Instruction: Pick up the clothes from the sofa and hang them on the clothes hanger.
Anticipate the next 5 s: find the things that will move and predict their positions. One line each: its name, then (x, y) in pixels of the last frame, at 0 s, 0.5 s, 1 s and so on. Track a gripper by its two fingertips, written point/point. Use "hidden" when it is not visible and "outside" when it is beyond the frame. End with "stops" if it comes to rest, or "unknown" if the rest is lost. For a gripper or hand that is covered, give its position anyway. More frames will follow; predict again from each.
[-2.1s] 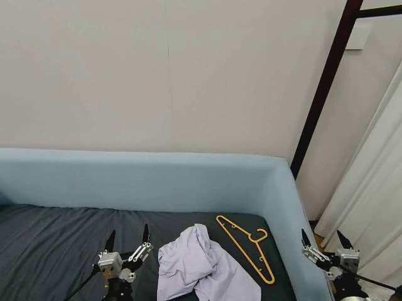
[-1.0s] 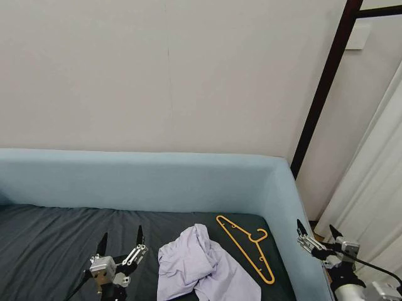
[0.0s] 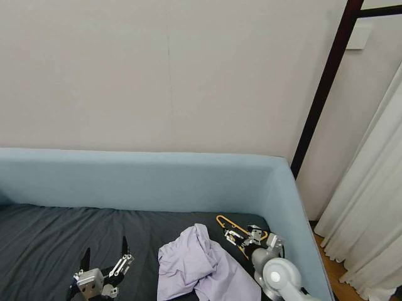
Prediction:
lilac shirt: (204, 268) (204, 268) (204, 268) (207, 258) (211, 246) (213, 213) (210, 213) (210, 239) (212, 247) stops
robot's left gripper: (90, 250)/(122, 239) (91, 252)/(123, 240) (89, 254)/(121, 242) (88, 254)/(120, 242) (89, 254)/(121, 242) (87, 254)/(119, 241) (86, 253)/(118, 240) (83, 253)/(116, 240) (83, 254)/(115, 241) (83, 257)/(115, 246) (80, 258)/(112, 247)
robot's right gripper: (241, 238)/(224, 229) (222, 242)/(205, 237) (209, 243)/(193, 240) (204, 244)/(197, 243) (203, 240)/(203, 240) (203, 220)/(203, 220) (213, 145)/(213, 145) (226, 227)/(226, 227) (229, 259)/(228, 259) (239, 232)/(226, 231) (249, 248)/(227, 245)

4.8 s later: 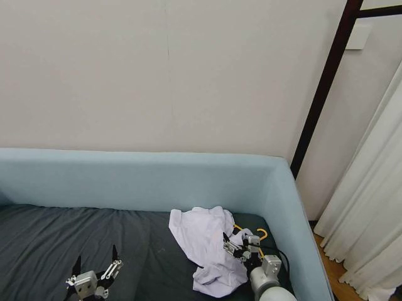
lilac shirt: (212, 247) (212, 247) (212, 247) (212, 247) (218, 239) (232, 220) (247, 200) (228, 185) (205, 240) stops
robot's left gripper: (81, 258)/(112, 247) (80, 258)/(111, 246) (79, 258)/(111, 246) (77, 258)/(109, 246) (79, 258)/(110, 246) (80, 257)/(111, 245) (81, 256)/(112, 243) (75, 258)/(108, 244) (66, 261)/(101, 247) (66, 265)/(101, 250) (70, 262)/(104, 248)
robot's right gripper: (245, 235)/(225, 234) (251, 272)/(230, 263) (243, 289)/(226, 272) (233, 291)/(221, 278) (232, 285)/(229, 282) (242, 224)/(242, 224) (259, 134)/(259, 134) (217, 111)/(217, 111) (188, 205)/(188, 205) (177, 206)/(172, 206) (201, 206)/(186, 205)

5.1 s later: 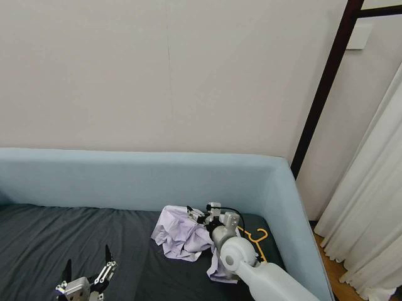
lilac shirt: (203, 240) (203, 240) (203, 240) (203, 240) (203, 240) (202, 238) (200, 234) (199, 234) stops
robot's left gripper: (71, 261)/(105, 247) (75, 258)/(108, 245) (76, 257)/(108, 244) (75, 257)/(108, 244) (75, 257)/(107, 244) (75, 256)/(108, 243) (95, 252)/(124, 244) (128, 233)/(151, 243) (142, 251)/(160, 266) (155, 241)/(172, 252) (166, 243)/(183, 252)
robot's right gripper: (207, 209)/(190, 207) (220, 247)/(200, 242) (225, 262)/(207, 256) (221, 268)/(206, 263) (215, 271)/(209, 269) (213, 266)/(213, 266) (219, 237)/(219, 237) (215, 231)/(215, 231) (203, 232)/(203, 232) stops

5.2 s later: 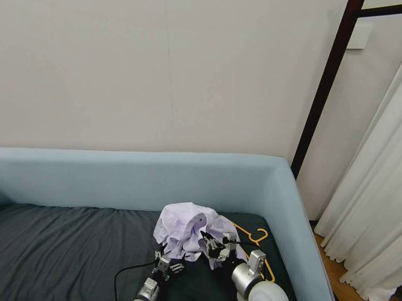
lilac shirt: (196, 233) (195, 233) (194, 233) (194, 233) (194, 233) (194, 233) (189, 224) (183, 213) (176, 203) (180, 200) (184, 189)
robot's left gripper: (168, 245)/(184, 253) (177, 245)/(187, 250) (175, 247)/(180, 250) (169, 247)/(182, 254) (170, 247)/(177, 250) (173, 246)/(173, 246) (154, 209)/(154, 209) (125, 135)/(126, 135) (113, 113)/(113, 113) (115, 126)/(115, 126) (103, 107)/(103, 107)
robot's right gripper: (203, 232)/(203, 232) (205, 231)/(205, 231) (205, 230)/(205, 230) (206, 231)/(206, 231) (205, 230)/(205, 230) (207, 230)/(207, 230) (221, 208)/(221, 208) (231, 165)/(231, 165) (241, 140)/(241, 140) (237, 151)/(237, 151) (244, 128)/(244, 128)

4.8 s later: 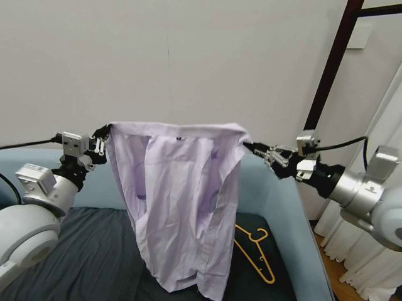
lilac shirt: (183, 196) (185, 179) (176, 216) (177, 258) (179, 263) stops
orange clothes hanger: (249, 246) (249, 246) (249, 246) (249, 246) (249, 246) (249, 246) (249, 246) (249, 246) (249, 246) (250, 246) (249, 231)
robot's left gripper: (107, 125)/(107, 125) (78, 96)/(78, 96) (115, 153)/(115, 153) (129, 203)/(129, 203) (144, 218)/(144, 218) (139, 214)/(139, 214) (136, 212)/(136, 212) (137, 209)/(137, 209) stops
robot's right gripper: (247, 142)/(247, 142) (245, 119)/(245, 120) (236, 160)/(236, 160) (213, 209)/(213, 209) (210, 233)/(210, 233) (243, 217)/(233, 215) (262, 238)/(243, 238) (270, 245)/(252, 247) (268, 249)/(255, 251) (264, 251)/(261, 252) (261, 240)/(260, 241)

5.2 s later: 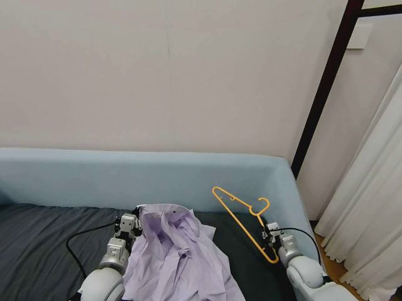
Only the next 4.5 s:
lilac shirt: (178, 263) (178, 262) (177, 262) (177, 262) (178, 262) (179, 263) (179, 265) (172, 266) (170, 264) (168, 263)
orange clothes hanger: (249, 221) (231, 231) (213, 247) (203, 243) (204, 237) (211, 237) (198, 234) (192, 229) (189, 229) (186, 229)
robot's left gripper: (137, 209)/(137, 209) (137, 206)/(137, 206) (137, 204)/(137, 204) (138, 204)/(138, 204) (142, 206)/(142, 206) (146, 205)/(146, 205) (161, 213)/(161, 213) (172, 222)/(173, 222) (177, 217)/(177, 217) (174, 221)/(174, 221)
robot's right gripper: (263, 225)/(262, 225) (249, 234)/(248, 235) (241, 241)/(240, 242) (224, 244)/(223, 245) (223, 234)/(223, 234) (228, 232)/(228, 233) (215, 232)/(215, 233) (215, 224)/(214, 225) (210, 224)/(209, 224) (207, 227)/(206, 228)

